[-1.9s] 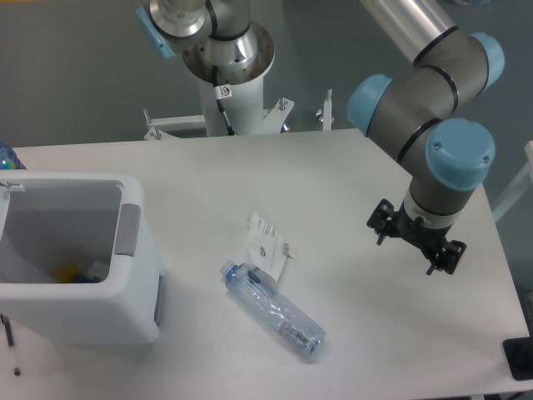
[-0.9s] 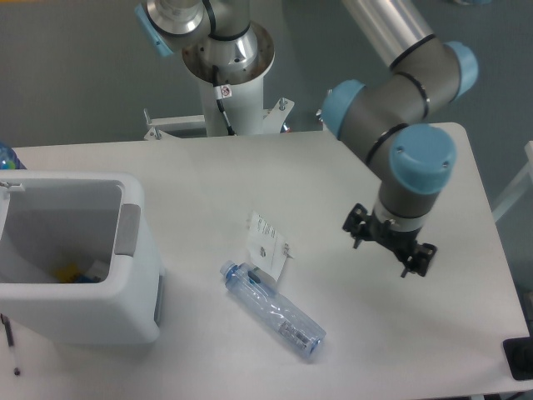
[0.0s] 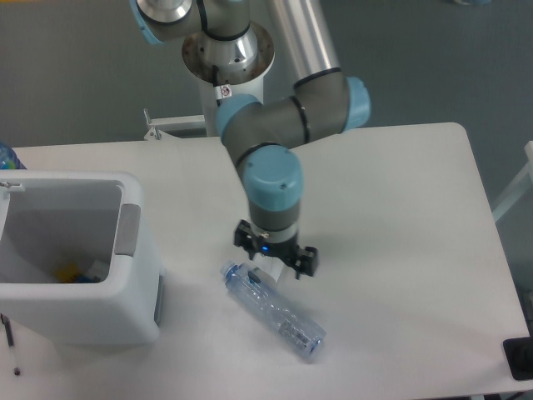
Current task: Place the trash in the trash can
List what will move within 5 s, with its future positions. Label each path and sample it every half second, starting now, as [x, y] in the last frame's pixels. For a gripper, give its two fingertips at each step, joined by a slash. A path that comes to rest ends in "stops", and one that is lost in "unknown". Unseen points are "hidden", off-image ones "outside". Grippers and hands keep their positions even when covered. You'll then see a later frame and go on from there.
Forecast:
white paper wrapper: [267, 246] [267, 246] [269, 246] [279, 249] [287, 260] [285, 279] [283, 298] [235, 288] [165, 263] [96, 242] [89, 249]
gripper: [296, 275]/[254, 257] [267, 261]/[227, 244] [256, 252]/[255, 251] [273, 251]/[273, 251] [298, 259]/[298, 259] [303, 270]/[303, 270] [302, 281]/[302, 281] [260, 274]/[260, 274] [191, 240]/[191, 240] [116, 217]/[116, 217] [64, 216]/[64, 216]

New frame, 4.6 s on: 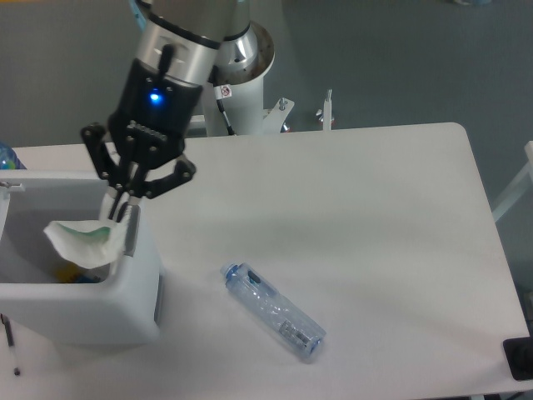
white paper wrapper: [88, 240] [89, 250] [89, 261] [89, 267] stops
gripper: [111, 217]/[111, 217] [61, 216]/[61, 216] [85, 234]/[32, 204] [149, 264]/[87, 238] [236, 295]/[174, 276] [328, 308]/[265, 301] [351, 306]/[295, 308] [350, 302]/[300, 309] [345, 318]/[301, 338] [332, 323]/[289, 345] [328, 323]/[287, 346]

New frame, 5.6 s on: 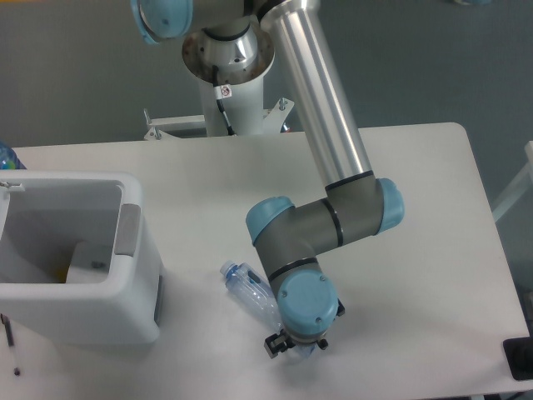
clear plastic bottle: [274, 310] [272, 309] [280, 308] [292, 314] [303, 319] [301, 315] [282, 299] [263, 283] [175, 283] [86, 277] [32, 268]
gripper: [324, 321]/[285, 345] [314, 325]/[283, 346] [314, 334]/[291, 349] [315, 333]/[294, 347] [335, 344]/[312, 359] [347, 351]/[324, 365] [336, 346]/[307, 354] [295, 311]/[258, 311] [205, 311]/[159, 301] [91, 313]/[42, 298] [26, 306]/outside

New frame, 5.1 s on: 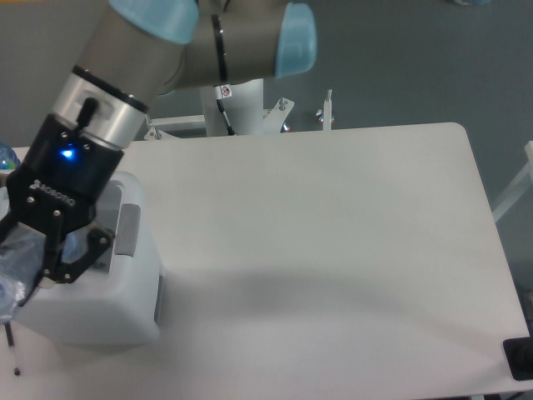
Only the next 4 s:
clear plastic bottle: [27, 267] [34, 255] [73, 259] [101, 275] stops
gripper: [16, 305]/outside [19, 291]/outside [65, 291]/outside [171, 294]/[95, 268] [309, 301]/[243, 290] [400, 302]/[348, 302] [426, 299]/[377, 298] [430, 266]/[377, 256] [436, 243]/[388, 220]

